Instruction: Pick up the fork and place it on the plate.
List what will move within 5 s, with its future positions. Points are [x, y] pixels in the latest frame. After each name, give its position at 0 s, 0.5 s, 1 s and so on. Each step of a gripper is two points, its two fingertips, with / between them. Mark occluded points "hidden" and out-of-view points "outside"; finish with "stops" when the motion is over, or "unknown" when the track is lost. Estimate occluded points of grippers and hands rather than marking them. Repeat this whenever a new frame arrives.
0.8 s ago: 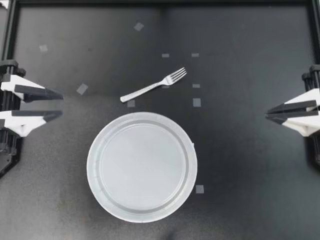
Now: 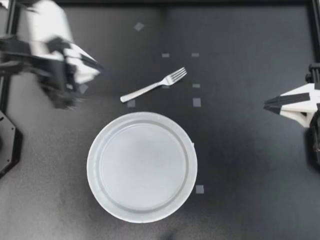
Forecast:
silver fork: [154, 86] [154, 86] [154, 86] [154, 86] [154, 86] [159, 84] [206, 62] [205, 54] [209, 65] [212, 70] [212, 69]
robot's left gripper: [100, 70]/[101, 71] [139, 70]/[145, 93] [150, 74]/[155, 92] [154, 76]/[158, 94] [155, 80]/[159, 93] [158, 86]/[158, 88] [193, 62]/[193, 65] [195, 47]/[196, 51] [206, 71]/[206, 75] stops
robot's right gripper: [270, 104]/[270, 103] [270, 117]/[269, 98] [270, 117]/[269, 99] [270, 118]/[269, 100] [270, 118]/[269, 101] [270, 119]/[269, 101] [268, 118]/[267, 92] [248, 110]/[248, 73] [215, 107]/[216, 73] [197, 114]/[197, 80] [197, 99]/[197, 94]

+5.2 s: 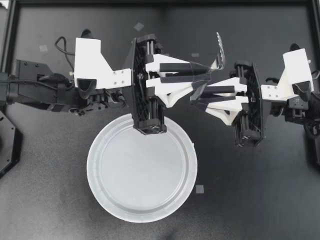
silver fork: [211, 68] [210, 65] [214, 88] [219, 118] [218, 141] [207, 153] [196, 166] [195, 171] stops
robot's left gripper: [205, 71]/[206, 74] [206, 63]/[210, 96] [196, 54]/[202, 106] [114, 51]/[118, 102] [121, 58]/[128, 103] [122, 58]/[129, 103] [110, 57]/[116, 102] [106, 58]/[112, 103] [104, 59]/[110, 103] [103, 62]/[109, 106] [116, 71]/[121, 111]
robot's right gripper: [197, 99]/[197, 94] [196, 99]/[196, 94] [199, 101]/[199, 96] [248, 134]/[248, 130] [250, 168]/[251, 165] [237, 182]/[238, 178] [227, 190]/[229, 186] [224, 198]/[233, 181] [221, 199]/[231, 181] [189, 176]/[192, 154] [191, 126]/[189, 100]

